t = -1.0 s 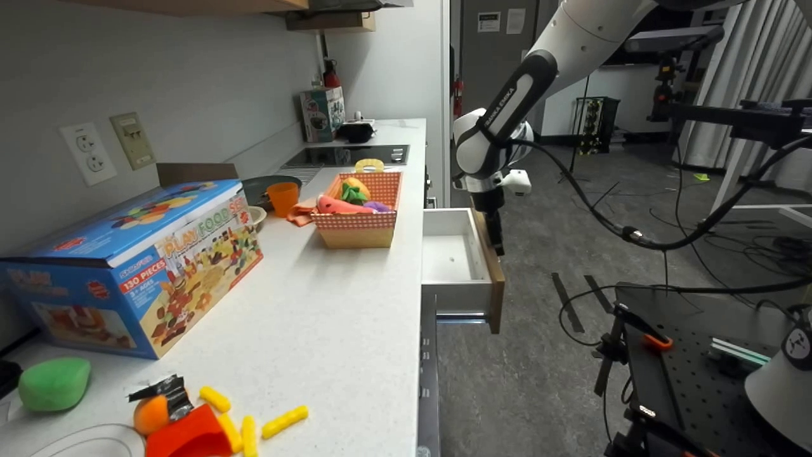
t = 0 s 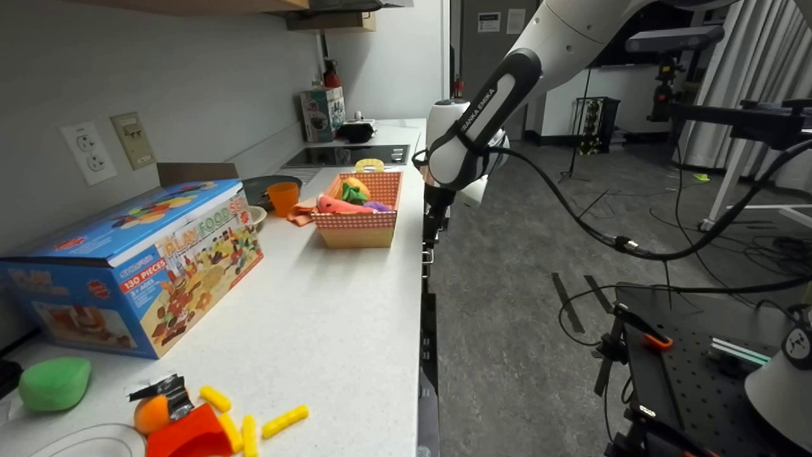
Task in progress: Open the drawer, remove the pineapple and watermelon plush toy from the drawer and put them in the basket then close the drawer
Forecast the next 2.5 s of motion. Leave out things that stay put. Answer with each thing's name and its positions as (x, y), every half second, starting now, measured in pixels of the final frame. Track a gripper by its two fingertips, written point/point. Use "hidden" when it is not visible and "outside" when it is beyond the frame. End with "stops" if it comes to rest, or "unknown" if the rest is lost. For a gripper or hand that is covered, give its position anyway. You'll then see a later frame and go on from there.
gripper: (437, 227)/(430, 246) (450, 196)/(441, 215) (457, 158)/(448, 177) (464, 146)/(455, 165) stops

